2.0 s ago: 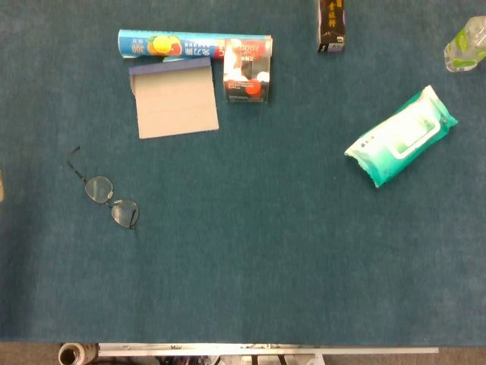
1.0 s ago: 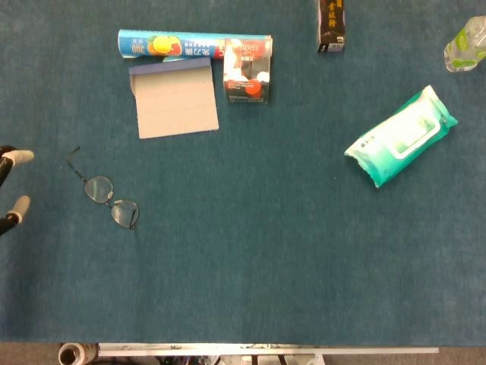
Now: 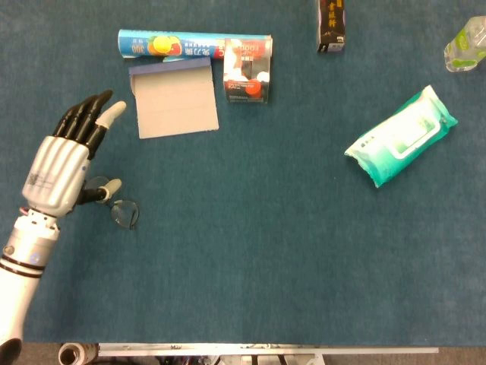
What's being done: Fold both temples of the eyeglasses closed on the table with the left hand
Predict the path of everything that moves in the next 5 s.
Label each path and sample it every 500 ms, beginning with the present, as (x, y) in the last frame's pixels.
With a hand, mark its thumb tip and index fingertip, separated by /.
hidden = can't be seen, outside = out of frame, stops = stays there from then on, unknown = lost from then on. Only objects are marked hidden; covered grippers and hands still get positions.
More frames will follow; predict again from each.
thin-framed eyeglasses: (109, 198) (109, 198) (109, 198) (105, 195) (93, 182) (93, 179) stops
silver and black robot hand: (119, 182)/(124, 103) (115, 164)/(121, 88) (93, 157)/(97, 82) (71, 163)/(71, 88) (49, 166)/(41, 90) (53, 173)/(44, 97) (24, 173)/(16, 104) (18, 147)/(6, 78) (54, 146)/(47, 78) (78, 152)/(76, 87) (90, 157)/(92, 94)

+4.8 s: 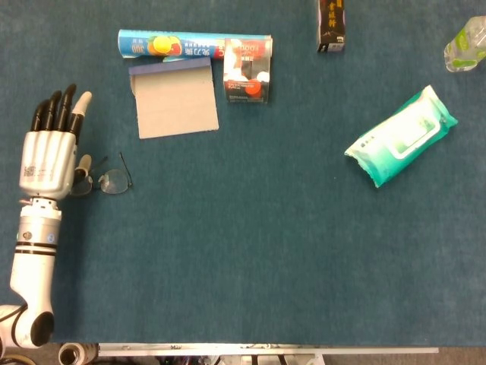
silver and black robot hand: (88, 156)/(89, 93) (93, 158)/(96, 97) (98, 162)/(104, 101) (101, 165)/(109, 105) (96, 162)/(104, 102) (85, 163)/(87, 98) (102, 171)/(102, 101) (144, 173)/(156, 102) (167, 174)/(183, 97) (176, 170)/(193, 94) (160, 159)/(174, 82)

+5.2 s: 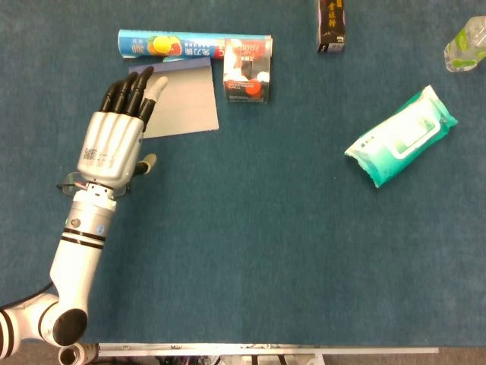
silver and black robot hand: (154, 155)/(166, 78) (133, 154)/(137, 78) (117, 153)/(118, 77) (106, 151)/(106, 75) (104, 153)/(102, 78) (99, 166)/(97, 90) (91, 167)/(88, 90) (78, 165)/(74, 91) (80, 170)/(79, 98) (87, 173)/(87, 103) (88, 174)/(87, 104)

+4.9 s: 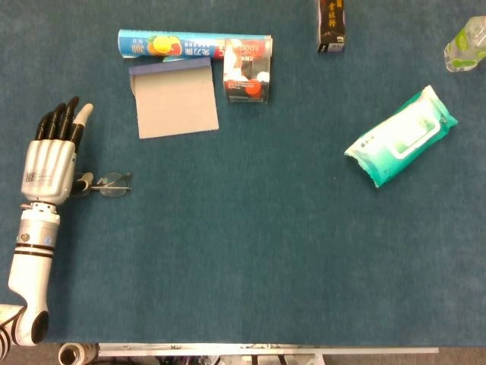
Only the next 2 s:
silver and black robot hand: (91, 174)/(91, 105) (77, 174)/(70, 101) (49, 183)/(34, 107) (17, 207)/(4, 127) outside

